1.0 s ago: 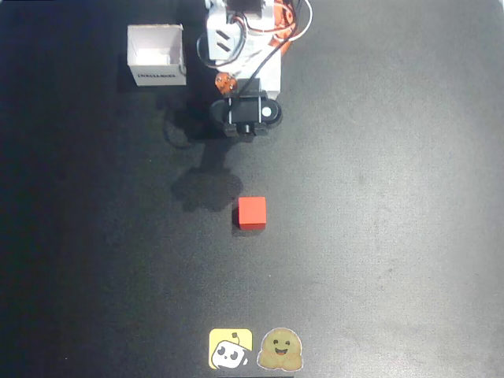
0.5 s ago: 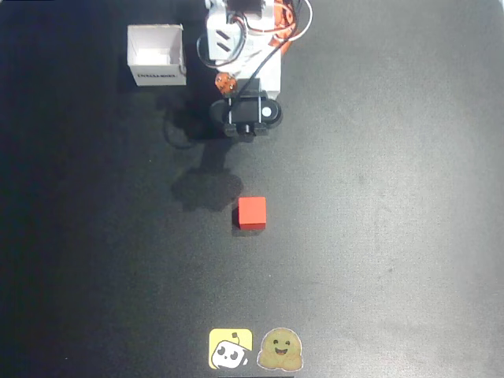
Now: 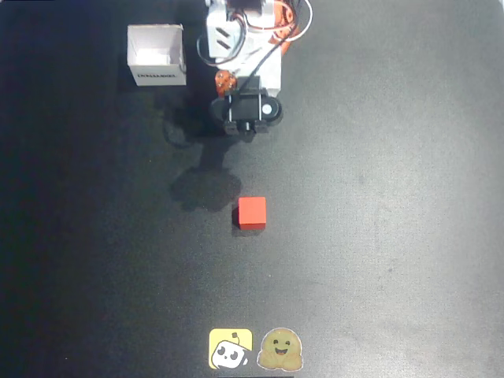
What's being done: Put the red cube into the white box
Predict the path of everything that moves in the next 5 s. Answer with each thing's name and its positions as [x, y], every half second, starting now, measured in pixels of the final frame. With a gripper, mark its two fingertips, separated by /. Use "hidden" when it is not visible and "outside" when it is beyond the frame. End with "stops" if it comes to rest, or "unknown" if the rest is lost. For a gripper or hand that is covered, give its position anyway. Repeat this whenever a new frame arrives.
red cube: [252, 213] [252, 213] [252, 213] [252, 213] [252, 213] [252, 212] [247, 202] [188, 135] [147, 44] [150, 32] [163, 57]
gripper: [256, 120]/[241, 121] [255, 120]/[238, 122] [258, 157]/[238, 159] [275, 184]/[246, 188] [276, 201]/[246, 205] [277, 210]/[262, 212] [269, 201]/[254, 201] [203, 134]/[190, 126] [165, 60]/[157, 47] [168, 45]/[161, 32] [166, 44]/[156, 26]

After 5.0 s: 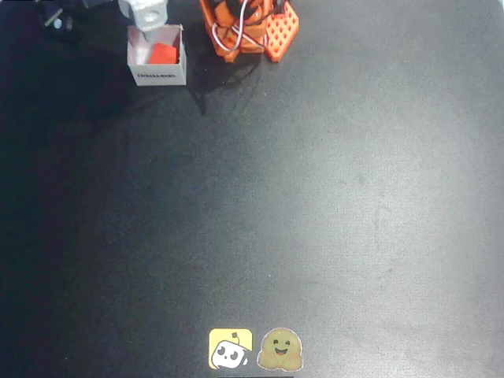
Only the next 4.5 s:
gripper: [166, 44]/[156, 26] [166, 96]/[166, 96] [240, 139]/[240, 139] [260, 122]/[260, 122] [261, 112]/[261, 112] [261, 116]/[261, 116] [262, 125]/[262, 125] stops

